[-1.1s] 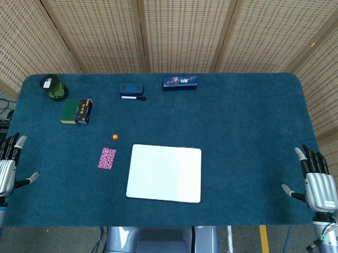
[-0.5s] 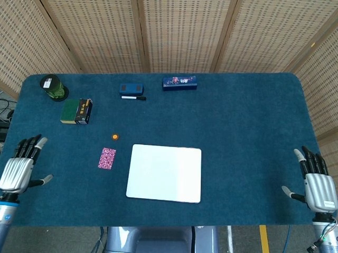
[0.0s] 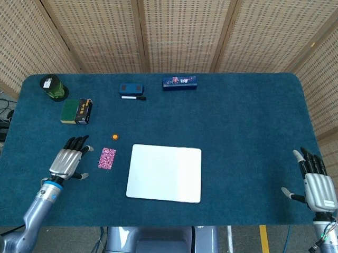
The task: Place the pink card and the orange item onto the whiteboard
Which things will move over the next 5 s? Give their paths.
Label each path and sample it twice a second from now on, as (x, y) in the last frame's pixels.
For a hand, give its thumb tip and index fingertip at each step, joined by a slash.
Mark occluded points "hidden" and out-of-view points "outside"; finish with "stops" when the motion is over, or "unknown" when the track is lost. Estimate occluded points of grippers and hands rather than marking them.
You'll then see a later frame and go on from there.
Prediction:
pink patterned card: (107, 159) (107, 159) (107, 159) (107, 159) (107, 159) (106, 159) (109, 160) (124, 161) (145, 163) (148, 161) (148, 161)
left robot hand: (88, 174)/(93, 150) (98, 169)/(103, 146) (102, 169)/(107, 147) (103, 169)/(108, 147) (104, 169)/(108, 148) (105, 169)/(107, 150) (108, 168)/(110, 152) (122, 168)/(125, 153) (140, 171)/(147, 154) (140, 171)/(151, 145) (123, 153)/(130, 128)

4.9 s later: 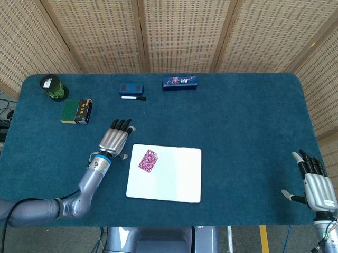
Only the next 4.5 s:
small round orange magnet: hidden (115, 137) (115, 137) (115, 137) (115, 137) (114, 136) (116, 136) (134, 148) (147, 158) (149, 160)
left robot hand: (127, 156)/(135, 129) (116, 145)/(120, 127) (116, 143)/(118, 130) (115, 142)/(117, 131) (115, 141)/(117, 132) (115, 141)/(116, 132) (116, 140)/(118, 132) (133, 153)/(136, 144) (145, 164)/(150, 155) (147, 166)/(157, 144)

